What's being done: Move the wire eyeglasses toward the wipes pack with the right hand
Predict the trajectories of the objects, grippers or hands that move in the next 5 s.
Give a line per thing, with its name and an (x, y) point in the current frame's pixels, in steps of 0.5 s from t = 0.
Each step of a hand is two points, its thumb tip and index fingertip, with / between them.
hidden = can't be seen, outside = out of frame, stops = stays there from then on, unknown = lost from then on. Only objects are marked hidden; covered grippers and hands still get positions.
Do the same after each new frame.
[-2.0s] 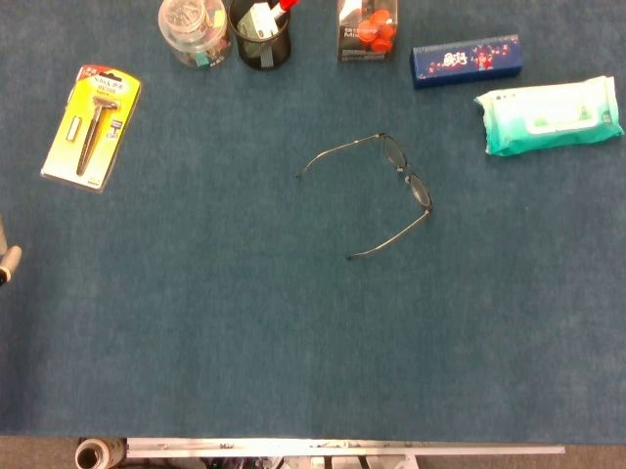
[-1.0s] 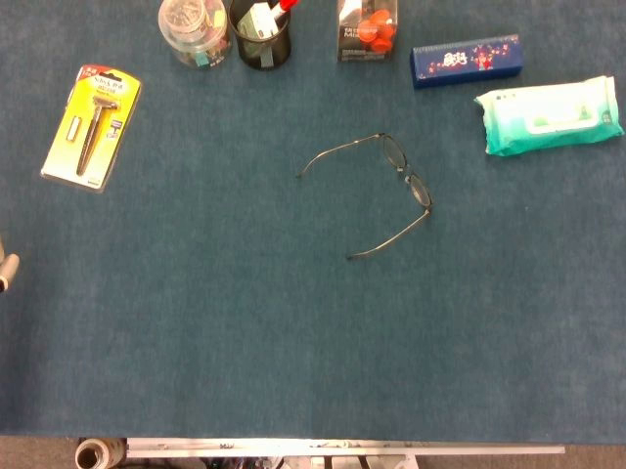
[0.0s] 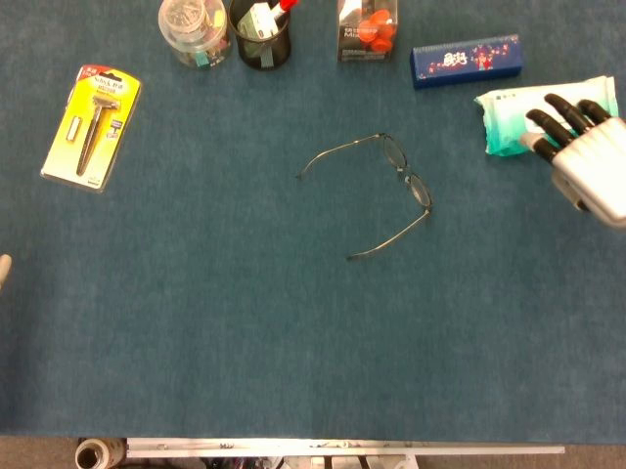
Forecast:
wire-frame eyeglasses: (381, 188) (381, 188) (381, 188) (381, 188) (381, 188) (381, 188) (422, 157) stops
right robot hand: (557, 176)/(523, 141) (518, 176)/(478, 148) (497, 191)/(453, 166) (475, 198)/(432, 177) (457, 205)/(415, 185) (457, 206)/(416, 188) (483, 202)/(444, 181) (493, 200)/(453, 176) (490, 195)/(446, 166) (454, 198)/(407, 169) (437, 196)/(391, 168)

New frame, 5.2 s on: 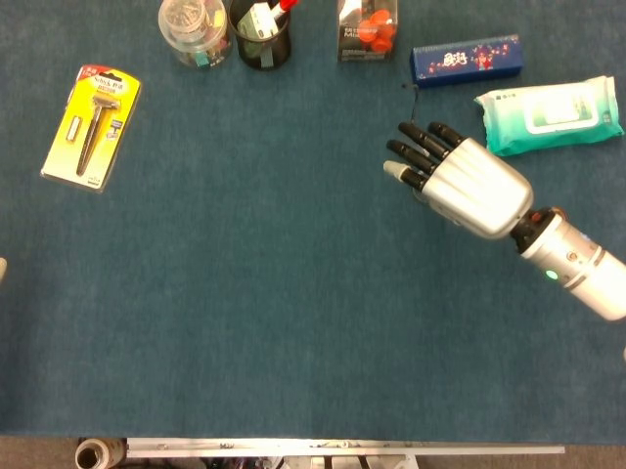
right robot hand: (433, 194)/(387, 167) (434, 179)/(392, 147) (431, 170)/(391, 134) (430, 166)/(391, 130) (426, 172)/(386, 135) (419, 184)/(376, 148) (427, 167)/(386, 129) (450, 150)/(410, 110) (480, 151)/(441, 111) (495, 169)/(458, 131) (511, 186)/(476, 151)

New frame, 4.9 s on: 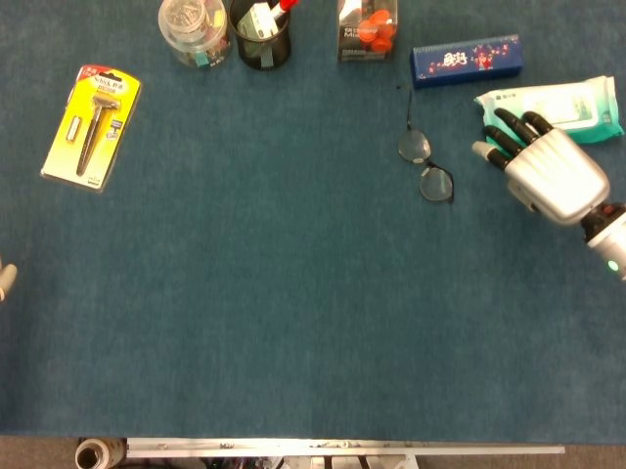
wire-frame eyeglasses: (424, 156) (424, 156) (424, 156) (424, 156) (433, 162) (441, 167) stops
right robot hand: (511, 184)/(475, 148) (513, 193)/(477, 165) (504, 206)/(467, 181) (490, 216)/(454, 193) (472, 227)/(439, 204) (461, 237)/(426, 215) (449, 243)/(408, 220) (408, 231)/(363, 205) (394, 190)/(347, 159) (408, 173)/(362, 136) (422, 171)/(380, 134)

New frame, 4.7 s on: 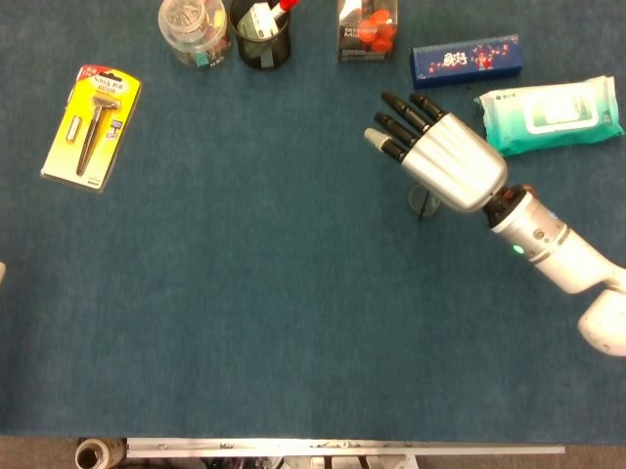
left robot hand: (1, 266)/(0, 240) (2, 267)/(0, 241) (2, 267)/(0, 241) (5, 268)/(0, 242) (7, 269)/(0, 244) (8, 270)/(0, 244) stops
right robot hand: (413, 171)/(368, 134) (428, 171)/(388, 135) (432, 172)/(393, 138) (434, 172)/(395, 138) (435, 172)/(397, 138) (431, 171)/(395, 136) (422, 170)/(388, 135) (419, 169)/(384, 132) (454, 143)/(422, 98) (497, 97)/(473, 46) (500, 75)/(479, 21)

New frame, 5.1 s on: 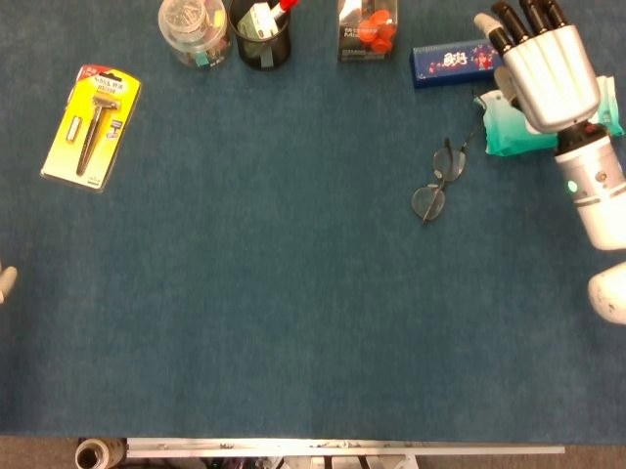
right robot hand: (499, 72)/(478, 19) (488, 83)/(468, 27) (481, 101)/(463, 35) (468, 123)/(444, 60) (456, 146)/(427, 86) (453, 165)/(422, 109) (452, 172)/(421, 118) (450, 170)/(418, 115) (460, 162)/(428, 103) (570, 162)/(555, 90) outside

